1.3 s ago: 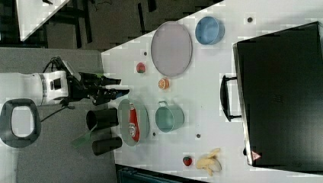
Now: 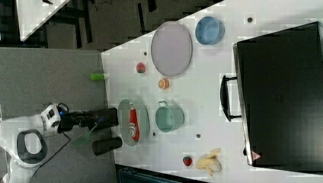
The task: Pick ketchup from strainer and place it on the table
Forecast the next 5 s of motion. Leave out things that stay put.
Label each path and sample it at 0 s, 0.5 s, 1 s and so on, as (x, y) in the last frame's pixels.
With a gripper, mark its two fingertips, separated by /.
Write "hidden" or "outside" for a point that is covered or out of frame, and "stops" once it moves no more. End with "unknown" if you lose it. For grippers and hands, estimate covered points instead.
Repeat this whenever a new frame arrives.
red ketchup bottle: (134, 123) (134, 123) (134, 123) (134, 123) (135, 124) (131, 123) (114, 118) (93, 109) (121, 98) (148, 88) (172, 81)
black robot gripper: (104, 119)/(109, 116) (115, 122)/(117, 119) (125, 125)/(125, 123) (135, 127)/(133, 126) (137, 129)/(136, 127) (135, 131)/(133, 129) (119, 127)/(117, 125) (97, 119)/(96, 117) (125, 109)/(122, 107) (152, 100)/(149, 97) (174, 93)/(169, 90)

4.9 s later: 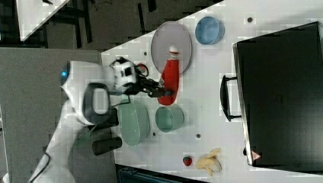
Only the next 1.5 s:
red ketchup bottle: (170, 79) (178, 88) (187, 97) (192, 102)
black robot gripper: (173, 93)/(169, 90) (176, 93)/(170, 90) (179, 94)/(170, 90) (180, 94)/(171, 90)

